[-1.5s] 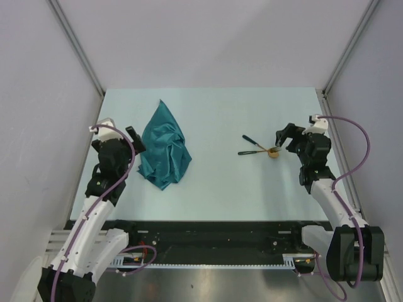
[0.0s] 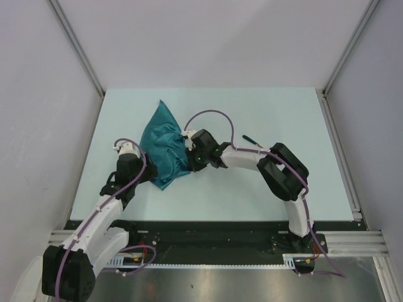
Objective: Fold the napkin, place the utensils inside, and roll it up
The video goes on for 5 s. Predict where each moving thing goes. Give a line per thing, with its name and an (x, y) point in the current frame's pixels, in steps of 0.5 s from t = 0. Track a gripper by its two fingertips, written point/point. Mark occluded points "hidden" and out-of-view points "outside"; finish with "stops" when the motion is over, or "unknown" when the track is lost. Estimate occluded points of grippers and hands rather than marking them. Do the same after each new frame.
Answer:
teal cloth napkin: (164, 148) (174, 154) (183, 160) (185, 161) (185, 162) (186, 162) (185, 162) (185, 162) (185, 162) (185, 160) (186, 142)
robot's left gripper: (141, 172)/(155, 167) (159, 169)/(169, 168) (148, 170)/(157, 168) (149, 174)/(156, 172) (151, 174)/(153, 174) (153, 171)/(153, 171) (150, 171)/(150, 171) (151, 171)/(151, 171) (150, 170)/(150, 170) (145, 166)/(145, 166) (96, 115)/(96, 115)
robot's right gripper: (189, 169)/(189, 169) (221, 169)/(221, 169) (223, 171)/(223, 171) (225, 170)/(225, 170) (226, 168)/(226, 168) (201, 166)/(210, 161) (195, 180)/(202, 175) (194, 184)/(201, 179) (198, 181)/(199, 180) (206, 165)/(206, 165) (258, 101)/(258, 101)

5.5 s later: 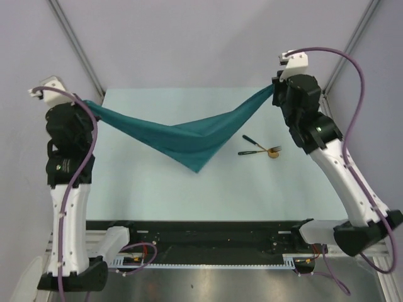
teal cloth napkin: (191, 135) (194, 151) (194, 151) (193, 150) (193, 150) (186, 142) (170, 124) (177, 132) (179, 147) stops
robot's left gripper: (85, 103)/(85, 103) (127, 141)/(127, 141) (127, 136)/(127, 136) (127, 136)/(127, 136) (127, 136)/(127, 136) (126, 133)/(126, 133) (79, 82)/(79, 82) (62, 77)/(62, 77) (116, 106)/(118, 105) (111, 108)/(128, 100) (132, 114)/(152, 109)
robot's right gripper: (279, 83)/(279, 83) (233, 128)/(245, 124) (210, 189)/(219, 184) (211, 194)/(219, 189) (212, 190)/(215, 188) (224, 171)/(224, 171) (252, 110)/(252, 110) (257, 74)/(257, 74) (224, 88)/(225, 87) (216, 110)/(231, 107) (236, 141)/(252, 141)

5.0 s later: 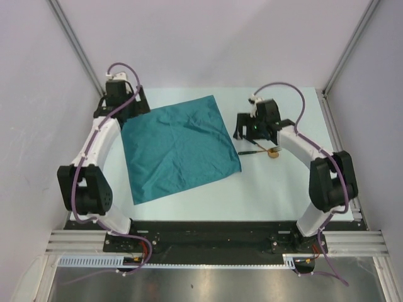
teal cloth napkin: (177, 149) (177, 149) (177, 149) (177, 149) (177, 149) (177, 149) (177, 149) (177, 149) (177, 150) (171, 148) (162, 142)
robot's left gripper: (128, 113)/(148, 107) (179, 135)/(196, 135) (187, 143)/(203, 144) (202, 152)/(218, 155) (241, 162)/(250, 166) (241, 167)/(248, 170) (242, 167)/(248, 169) (242, 168)/(245, 169) (244, 170)/(244, 170) (201, 141)/(201, 141) (149, 126)/(149, 126)
robot's right gripper: (235, 136)/(250, 136) (239, 160)/(250, 162) (236, 168)/(241, 169) (241, 155)/(251, 156) (274, 152)/(285, 156) (280, 150)/(291, 155) stops

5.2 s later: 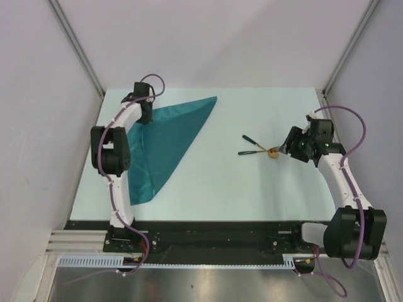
robot's left gripper: (145, 123)/(145, 123) (135, 121)/(135, 121) (127, 118)/(127, 118) (122, 118)/(122, 118) (125, 119)/(125, 119) (124, 117)/(124, 117) (124, 116)/(124, 116) (115, 113)/(132, 113) (126, 85)/(147, 86) (153, 120)/(173, 123) (166, 120)/(185, 124)
robot's right gripper: (280, 150)/(291, 154) (280, 149)/(291, 154) (280, 150)/(290, 155) (279, 151)/(290, 156) (277, 151)/(288, 156) (273, 153)/(285, 157) (271, 154)/(282, 159) (269, 154)/(281, 159) (258, 153)/(268, 158) (249, 137)/(259, 140) (249, 149)/(258, 155)

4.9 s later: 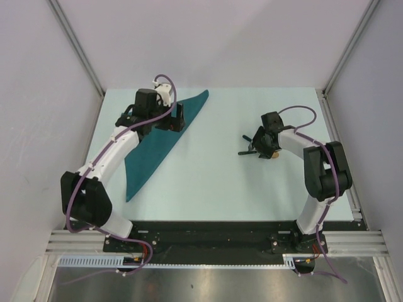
gold fork with dark handle: (259, 151) (259, 151) (258, 147) (251, 147) (229, 157) (219, 160) (218, 160) (217, 159) (210, 154) (179, 133) (161, 129)
robot's left gripper: (166, 120)/(185, 124) (165, 118)/(184, 122) (166, 118)/(185, 122) (167, 119)/(186, 122) (175, 137)/(193, 142) (178, 166)/(196, 169) (202, 168)/(215, 172) (210, 167)/(218, 170) (212, 167)/(212, 167) (165, 128)/(165, 128) (156, 137)/(156, 137)
robot's right gripper: (250, 150)/(259, 156) (252, 149)/(258, 155) (252, 147)/(254, 149) (249, 152)/(249, 152) (225, 162)/(225, 162) (214, 163)/(219, 164) (258, 141)/(263, 144) (267, 149)/(272, 152) (269, 150)/(273, 153) (267, 150)/(272, 154) (265, 150)/(270, 153)

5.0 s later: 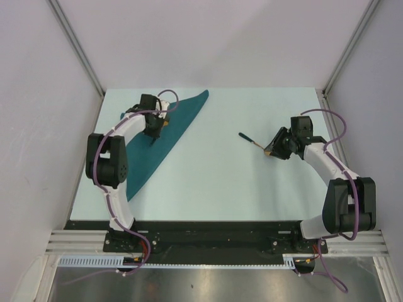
gold spoon with dark handle: (257, 144) (257, 144) (257, 144) (257, 144) (255, 143) (247, 145) (234, 160) (227, 171) stops
robot's left gripper: (156, 137)/(156, 137) (156, 141)/(156, 141) (146, 138)/(160, 143) (151, 119)/(169, 126) (163, 120)/(180, 128) (188, 132)/(203, 144) (210, 157)/(219, 171) (213, 175)/(219, 186) (216, 174)/(221, 185) (218, 178)/(219, 179) (218, 177)/(218, 177)
robot's right gripper: (265, 150)/(270, 153) (266, 150)/(270, 153) (268, 153)/(273, 156) (273, 157)/(277, 160) (270, 151)/(272, 154) (266, 148)/(266, 148) (248, 162)/(248, 162) (247, 165)/(247, 165) (247, 168)/(247, 168) (247, 168)/(247, 168) (251, 154)/(256, 157)

